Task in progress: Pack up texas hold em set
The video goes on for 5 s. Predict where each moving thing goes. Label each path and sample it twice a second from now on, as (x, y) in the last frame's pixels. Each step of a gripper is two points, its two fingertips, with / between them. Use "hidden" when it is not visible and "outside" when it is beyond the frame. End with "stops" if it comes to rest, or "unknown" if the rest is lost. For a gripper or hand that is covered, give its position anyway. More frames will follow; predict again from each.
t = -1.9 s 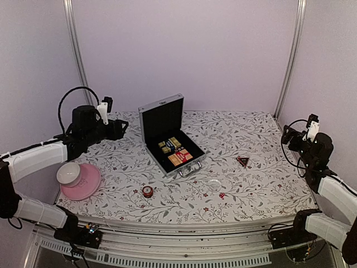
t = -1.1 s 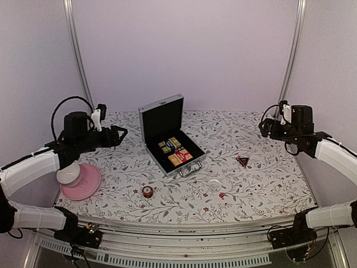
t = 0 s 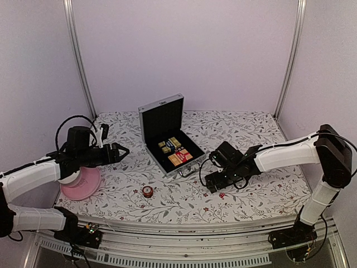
aluminum poker case: (170, 138) (170, 138) (170, 138) (170, 138) (170, 138) (171, 138) (172, 137) (178, 139) (185, 143) stops
robot's left gripper: (118, 154)/(129, 152) (119, 159)/(130, 156) (123, 162)/(133, 159) (142, 160)/(152, 154) (148, 160)/(159, 155) (150, 159)/(159, 155) (154, 158)/(160, 156) (159, 159)/(163, 157) (165, 163)/(170, 162) (150, 150)/(163, 149) (116, 127)/(130, 126)
robot's right gripper: (207, 186)/(227, 178) (203, 189)/(222, 182) (208, 187)/(220, 183) (212, 168)/(225, 165) (219, 167)/(232, 164) (218, 164)/(231, 162) (217, 164)/(229, 161) (206, 162)/(218, 159) (192, 161)/(204, 157) (184, 164)/(195, 160) (184, 165)/(196, 161)

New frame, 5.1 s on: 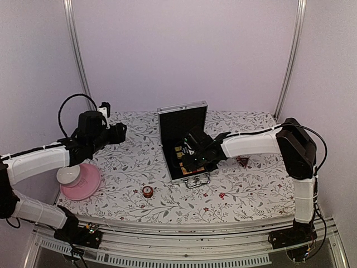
black and red triangular marker: (243, 161) (243, 161) (243, 161) (243, 161) (243, 161) (243, 161) (243, 161) (243, 162) (244, 162) (231, 151) hidden
robot's left gripper: (112, 129)/(126, 127) (106, 130)/(121, 128) (99, 144)/(114, 142) (94, 139)/(109, 137) stops
robot's right gripper: (185, 165)/(196, 161) (181, 166)/(199, 161) (198, 142)/(220, 137) (237, 150)/(256, 149) (235, 159)/(252, 155) (237, 163)/(250, 158) (241, 161)/(252, 157) (241, 161)/(253, 158) (241, 162)/(252, 159) (220, 148)/(232, 144) (185, 151)/(196, 146)

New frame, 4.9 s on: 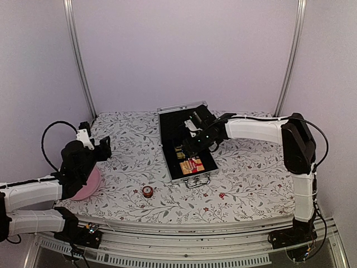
robot's left gripper: (94, 140)/(109, 138) (93, 139)/(108, 137) (93, 139)/(108, 137) (93, 139)/(108, 137) (93, 139)/(108, 137) (93, 140)/(108, 137) (92, 140)/(107, 138) (92, 140)/(107, 138) (92, 140)/(107, 138) (95, 141)/(109, 139) (144, 142)/(156, 140)
robot's right gripper: (186, 150)/(197, 145) (181, 151)/(191, 145) (182, 151)/(192, 145) (181, 149)/(191, 144) (179, 150)/(193, 143) (184, 146)/(198, 138) (214, 184)/(224, 177) (217, 197)/(225, 192) (218, 198)/(223, 194) (221, 196)/(224, 194) (224, 178)/(227, 177)

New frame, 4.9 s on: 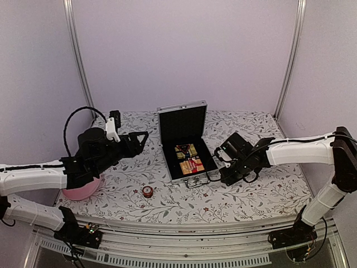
clear round dealer button: (190, 164) (190, 164) (190, 164) (194, 163) (200, 162) stops
robot's left gripper: (136, 136)/(148, 134) (167, 170)/(182, 167) (167, 178)/(182, 174) (180, 179)/(195, 176) (177, 178)/(192, 178) (116, 135)/(131, 132) (97, 144)/(114, 143) stops
robot's right gripper: (223, 180)/(225, 178) (232, 171)/(234, 170) (233, 171)/(235, 171) (235, 166)/(238, 166) (230, 150)/(233, 149) (203, 145)/(206, 144) (190, 150)/(193, 149) (189, 154)/(191, 153) (190, 157)/(193, 156) (191, 158)/(196, 157) (189, 156)/(197, 153)

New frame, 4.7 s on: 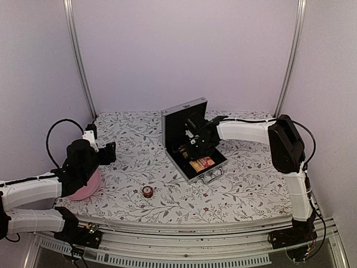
robot's left gripper: (97, 145)/(115, 144) (98, 146)/(115, 144) (98, 146)/(115, 145) (98, 146)/(115, 145) (98, 146)/(115, 145) (97, 146)/(115, 144) (96, 144)/(114, 143) (96, 145)/(113, 144) (112, 158)/(127, 157) (137, 182)/(155, 185) (143, 189)/(158, 194)
robot's right gripper: (190, 159)/(197, 156) (188, 154)/(198, 150) (190, 157)/(204, 150) (189, 160)/(205, 151) (193, 158)/(209, 149) (194, 157)/(211, 149) (186, 154)/(203, 145) (192, 144)/(210, 134) (209, 152)/(227, 145) (215, 151)/(234, 148) (218, 154)/(237, 152)

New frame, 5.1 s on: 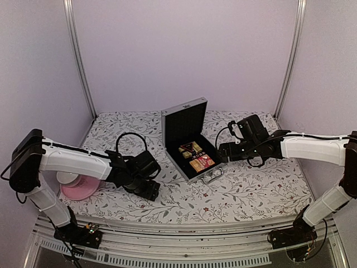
robot's left gripper: (142, 190)/(158, 195) (141, 192)/(153, 196) (142, 191)/(153, 196) (144, 192)/(153, 195) (146, 191)/(154, 195) (156, 182)/(164, 187) (166, 187)/(172, 194) (167, 188)/(173, 195) (167, 189)/(173, 196) (166, 186)/(172, 194) (158, 162)/(173, 178)
robot's right gripper: (218, 154)/(237, 151) (219, 155)/(238, 153) (220, 155)/(239, 153) (220, 155)/(239, 153) (217, 152)/(235, 153) (201, 166)/(212, 175) (180, 179)/(189, 190) (171, 182)/(176, 192) (167, 185)/(170, 191) (166, 186)/(168, 190) (182, 168)/(184, 171)

